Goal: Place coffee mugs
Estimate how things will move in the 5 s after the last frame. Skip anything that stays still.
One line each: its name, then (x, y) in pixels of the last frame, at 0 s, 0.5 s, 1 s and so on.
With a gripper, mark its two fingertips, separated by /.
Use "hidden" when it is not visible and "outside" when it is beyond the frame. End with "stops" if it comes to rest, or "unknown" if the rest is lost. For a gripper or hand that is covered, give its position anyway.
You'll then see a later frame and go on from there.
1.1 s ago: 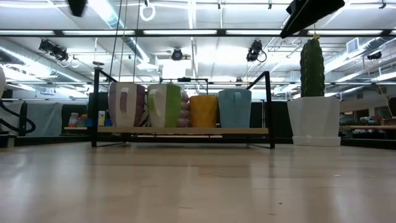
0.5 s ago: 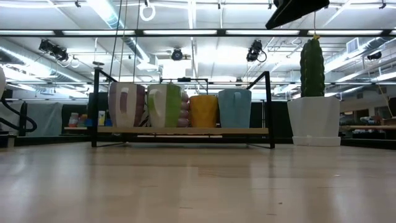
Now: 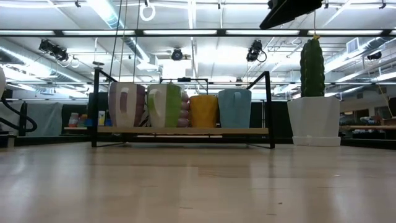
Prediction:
teal mug with white handle: (0, 104) (0, 93) (82, 93) (165, 93) (191, 87) (199, 88) (200, 96) (201, 102) stops
robot's left gripper: outside outside (85, 74)/(80, 74) (153, 91)/(149, 91) (185, 66)/(182, 67) (188, 77)/(186, 77) (190, 88)/(188, 88) (193, 92)/(189, 93) (195, 92)/(189, 94) (197, 88)/(190, 91) (196, 65)/(188, 69)
robot's right gripper: (269, 23)/(262, 27) (270, 23)/(262, 28) (267, 20)/(260, 25) (258, 32)/(255, 37) (264, 42)/(263, 45) (259, 43)/(259, 45) stops

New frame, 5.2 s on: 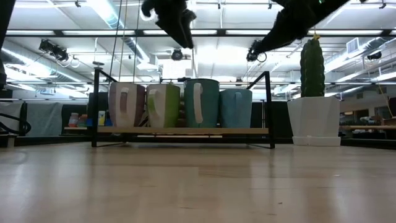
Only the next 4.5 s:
robot's left gripper: (195, 49)/(190, 49) (173, 54)/(170, 51) (168, 31)/(166, 26) (141, 21)/(137, 14) (126, 28)/(122, 21) (98, 13)/(90, 6) (99, 19)/(93, 12) stops
robot's right gripper: (255, 49)/(255, 51) (271, 49)/(271, 53) (289, 59)/(289, 64) (299, 45)/(296, 50) (302, 68)/(301, 73) (301, 51)/(300, 59) stops

